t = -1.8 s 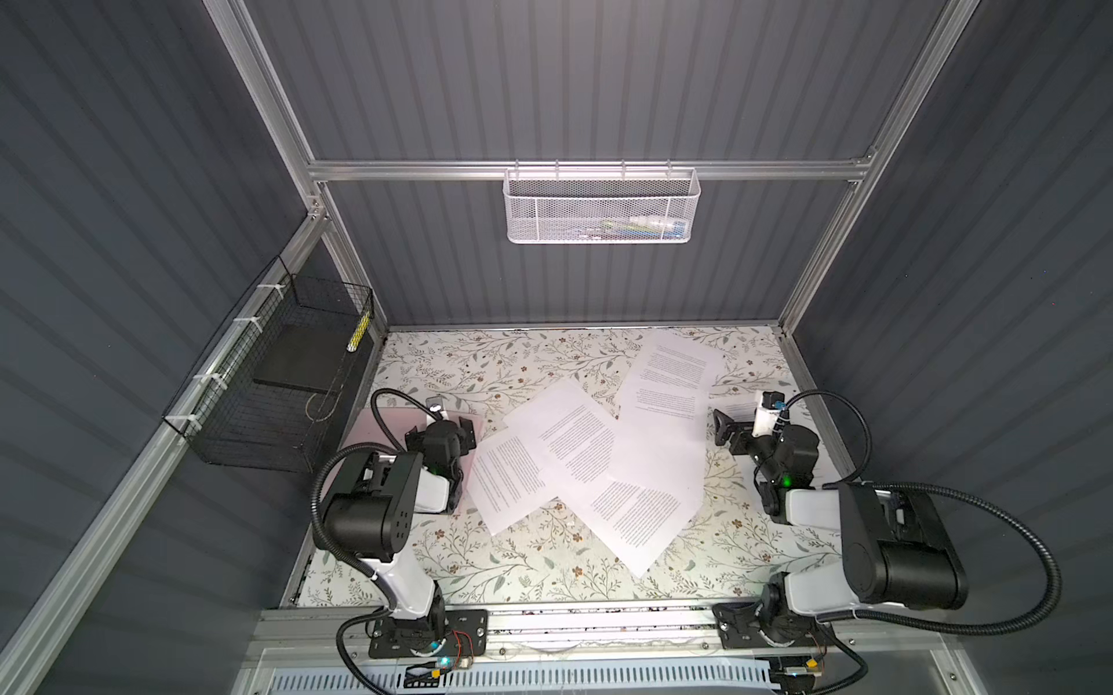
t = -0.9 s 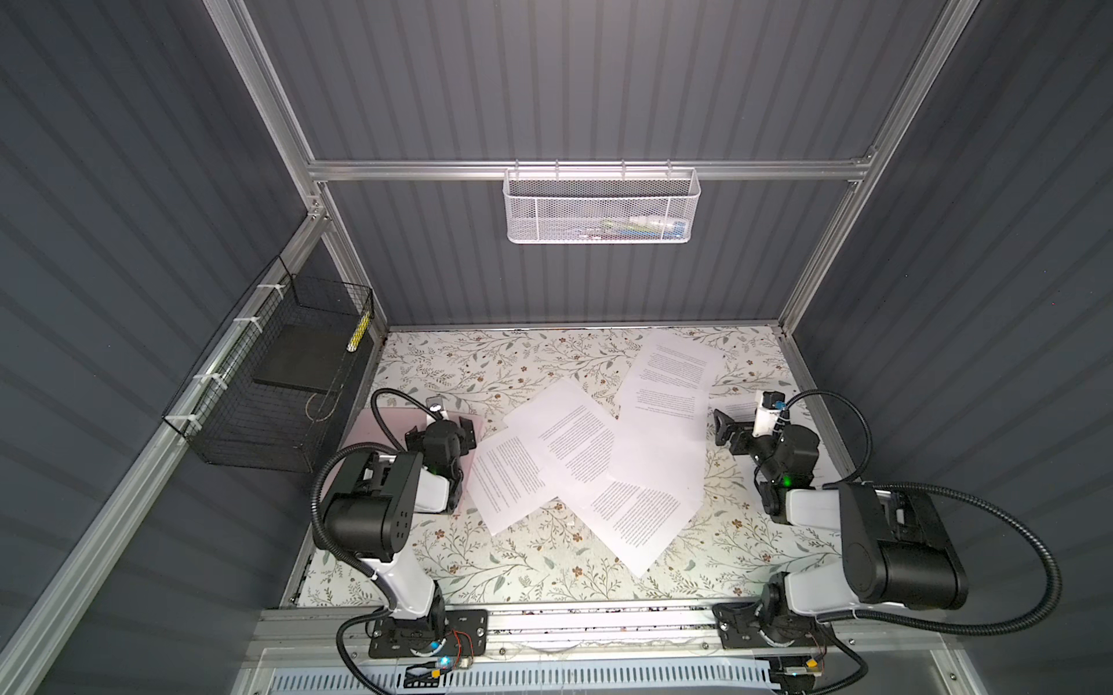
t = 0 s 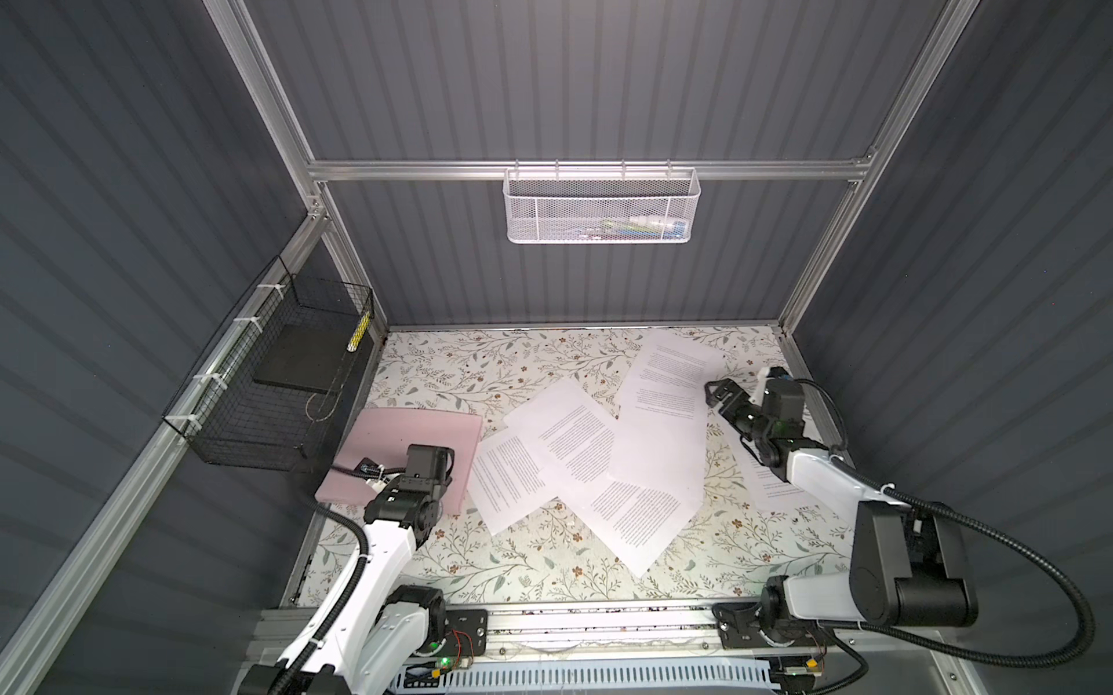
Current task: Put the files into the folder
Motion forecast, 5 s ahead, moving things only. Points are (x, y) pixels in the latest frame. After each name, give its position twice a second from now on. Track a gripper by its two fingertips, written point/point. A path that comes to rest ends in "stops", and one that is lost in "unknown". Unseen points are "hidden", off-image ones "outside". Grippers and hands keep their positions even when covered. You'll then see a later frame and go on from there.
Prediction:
pink folder: (402, 457) (402, 457) (402, 457) (402, 457) (401, 457) (397, 457) (403, 451) (459, 418) (581, 373) (608, 383) (645, 398)
robot's left gripper: (391, 518)/(423, 476) (413, 535)/(434, 491) (417, 526)/(436, 482) (412, 518)/(437, 476) (408, 506)/(435, 465) (408, 508)/(435, 466) (405, 503)/(433, 461) (393, 475)/(426, 436) (404, 468)/(439, 433) (440, 452)/(474, 424) (466, 399)/(499, 376)
robot's right gripper: (706, 385)/(731, 408) (571, 434)/(587, 439) (488, 466)/(497, 469) (463, 476)/(471, 480) (457, 474)/(464, 479) (449, 474)/(455, 478) (440, 464)/(442, 465) (499, 415)/(500, 415) (594, 385)/(594, 385) (626, 413)/(627, 412) (626, 406)/(628, 405)

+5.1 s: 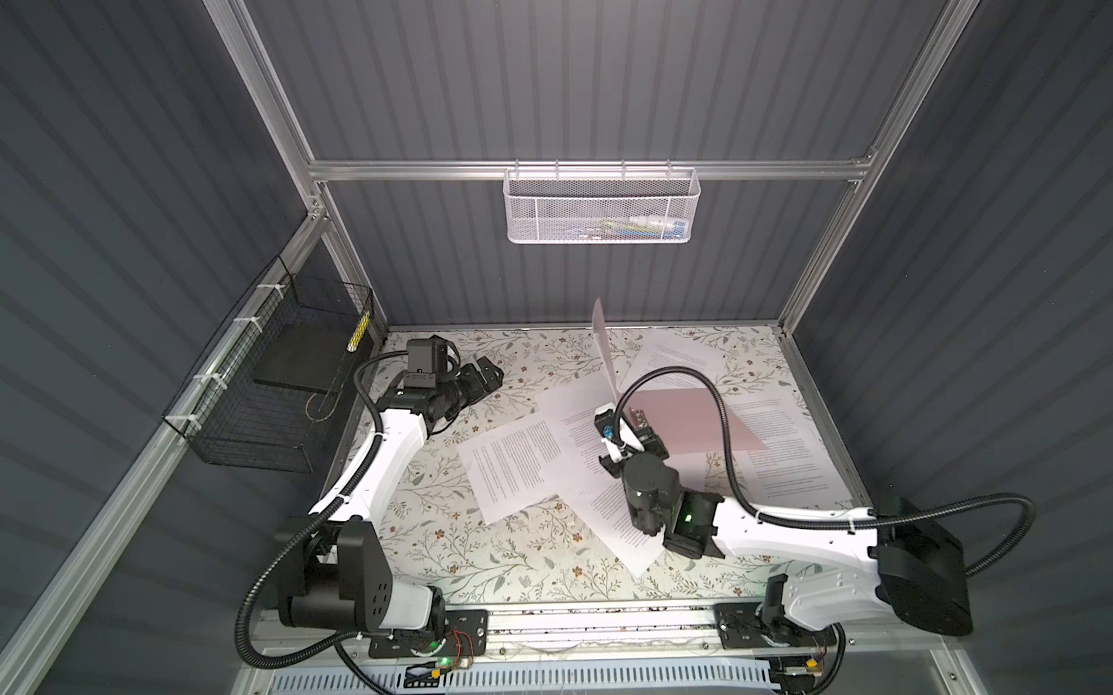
pink folder: (650, 400) (621, 429) (621, 429) (619, 429) (561, 425) (552, 441) stops
robot's left gripper: (468, 395)/(501, 373) (485, 378)/(517, 359) (539, 394)/(559, 385) (551, 392)/(551, 391) (494, 384)/(494, 384) (472, 420)/(473, 420) (417, 431)/(448, 422) (496, 375)/(531, 375) (556, 425)/(592, 421) (633, 451)/(667, 452) (649, 435)/(684, 435)
robot's right gripper: (619, 413)/(621, 412) (587, 475)/(589, 474) (587, 481)/(588, 480) (570, 489)/(609, 459) (596, 452)/(637, 433) (574, 453)/(608, 443) (564, 460)/(597, 453) (560, 457)/(595, 450) (662, 398)/(699, 411) (765, 437)/(791, 473) (729, 429)/(747, 464)

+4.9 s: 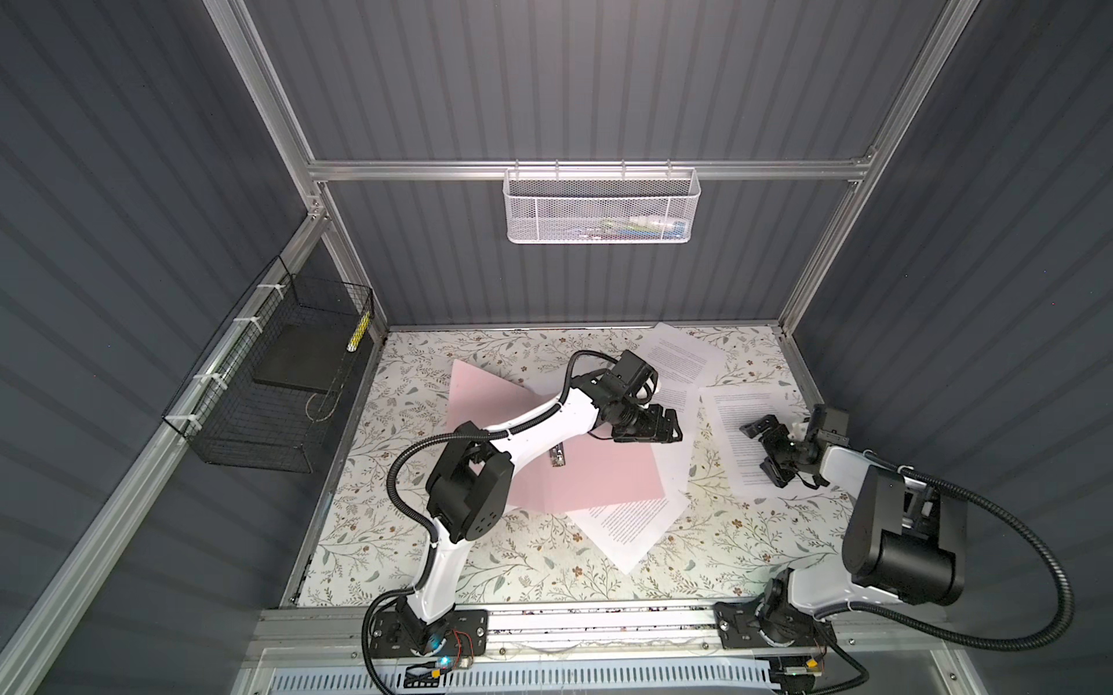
printed paper sheet: (767, 441) (743, 450) (723, 457) (723, 457) (723, 454) (718, 452) (717, 448) (714, 444) (708, 415) (681, 384) (626, 397)
robot's left gripper: (647, 438)/(682, 439) (663, 438)/(698, 439) (689, 479)/(724, 484) (688, 485)/(723, 490) (687, 485)/(722, 491) (688, 486)/(722, 492) (687, 485)/(721, 490) (686, 481)/(720, 484) (602, 401)/(644, 401) (431, 431)/(478, 414) (448, 452)/(468, 439)
robot's right gripper: (741, 429)/(759, 464) (694, 430)/(713, 464) (756, 387)/(784, 416) (751, 398)/(782, 423) (739, 401)/(770, 425) (727, 416)/(751, 447) (730, 435)/(745, 457) (742, 447)/(743, 449) (745, 411)/(746, 412) (655, 362)/(656, 363) (645, 389)/(645, 389)

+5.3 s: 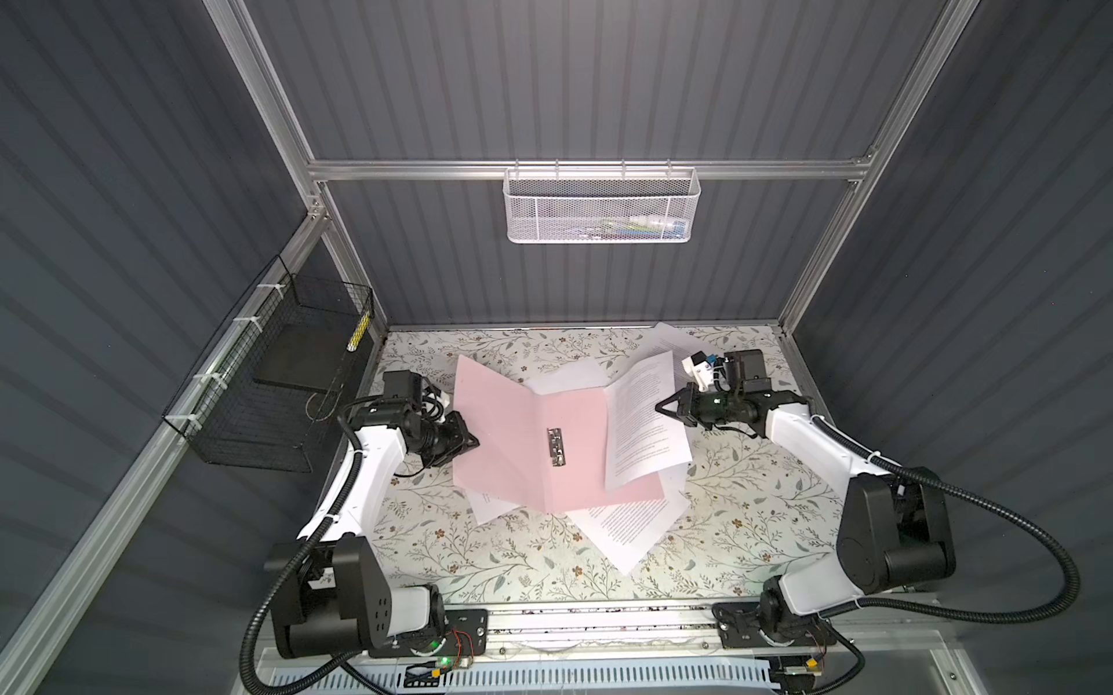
pink folder: (553, 443) (583, 446) (607, 449) stops
printed paper sheet: (647, 422) (645, 400) (638, 389) (609, 420) (600, 416) (584, 425) (575, 433) (573, 449) (566, 452) stops
printed paper sheet: (515, 466) (544, 465) (567, 464) stops
printed paper sheet: (577, 415) (606, 418) (630, 420) stops
printed paper sheet: (617, 507) (647, 513) (671, 518) stops
printed paper sheet: (649, 434) (667, 434) (682, 434) stops
robot's left gripper: (474, 447)/(478, 443) (517, 449)/(518, 448) (527, 463)/(527, 462) (525, 466)/(526, 465) (525, 466)/(526, 465) (525, 468)/(526, 467) (516, 478)/(531, 469) (508, 485)/(535, 467) stops
robot's right gripper: (656, 408)/(657, 408) (667, 403)/(668, 404) (636, 370)/(636, 371) (624, 414)/(626, 415) (610, 413)/(611, 413) (593, 420)/(594, 420) (591, 433)/(592, 433) (591, 445)/(592, 446) (588, 452)/(589, 452) (595, 448)/(596, 449) (586, 453)/(587, 454)

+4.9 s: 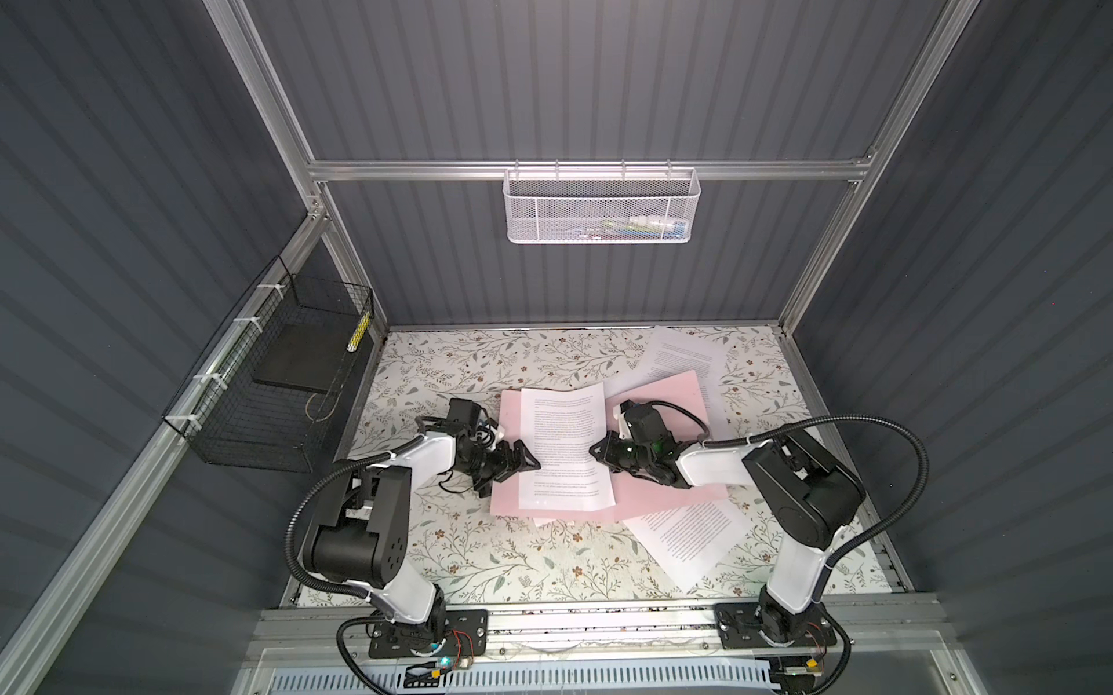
printed paper sheet: (565, 448) (551, 453) (551, 451) (555, 448) (548, 451) (542, 454) (541, 456) (544, 453) (570, 445) (570, 445) (562, 440)
robot's left gripper: (512, 487)/(540, 467) (513, 487)/(541, 467) (513, 487)/(541, 467) (515, 486)/(542, 466) (516, 486)/(543, 465) (516, 486)/(543, 465) (517, 484)/(544, 464) (522, 480)/(538, 467) (525, 443)/(532, 437) (529, 441)/(535, 436) (524, 428)/(524, 428)
robot's right gripper: (589, 450)/(590, 451) (577, 457)/(578, 458) (575, 454)/(576, 455) (579, 453)/(580, 454) (571, 458)/(572, 458) (569, 460)/(570, 460) (567, 462)/(568, 463) (566, 449)/(580, 455) (623, 409)/(649, 419) (676, 404)/(708, 420) (652, 428)/(683, 442)

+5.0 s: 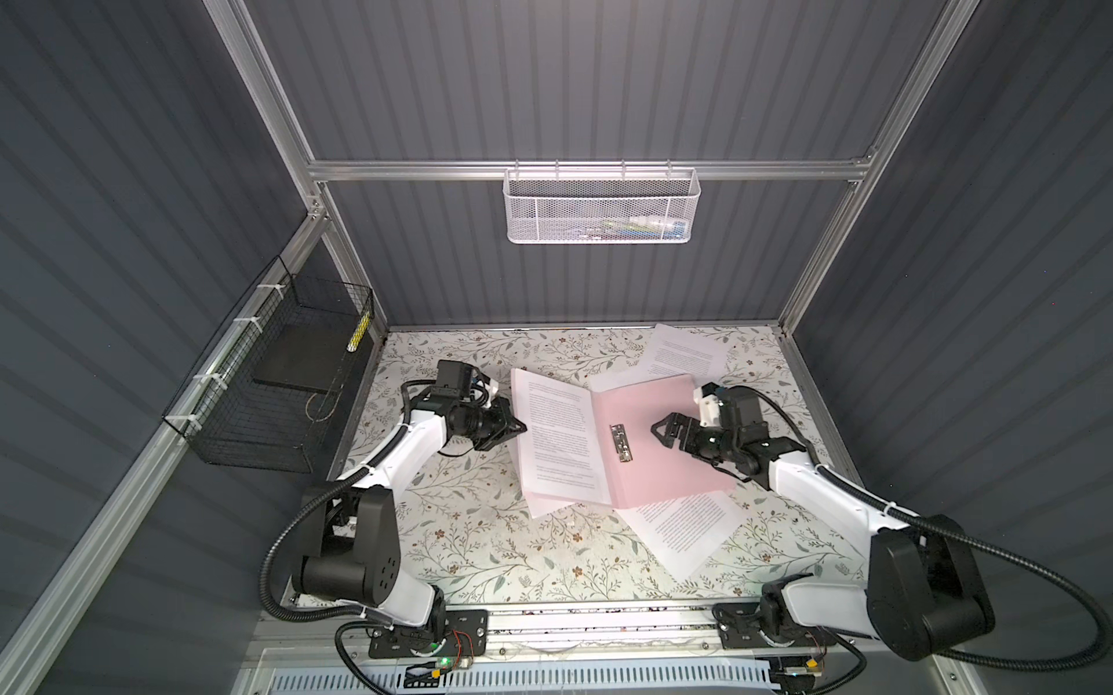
pink folder: (616, 440) (590, 443) stops
printed paper sheet: (562, 440) (532, 452) stops
printed paper sheet: (569, 459) (548, 464) stops
printed paper sheet: (638, 414) (617, 412) stops
printed paper sheet: (671, 513) (652, 509) (651, 509) (649, 509) (651, 509) (652, 509) (652, 509) (651, 507) (649, 504) (652, 513) (647, 518)
printed paper sheet: (682, 427) (661, 422) stops
robot's left gripper: (524, 428)/(524, 428) (495, 444)/(496, 444) stops
robot's right gripper: (652, 428)/(683, 442) (610, 456)/(622, 461) (594, 463)/(598, 465) (593, 463)/(597, 464) (594, 462)/(597, 463) (595, 455)/(599, 457) (597, 458)/(598, 459) (595, 458)/(596, 459) (595, 460)/(596, 460) (601, 460)/(602, 460) (595, 437)/(607, 442)

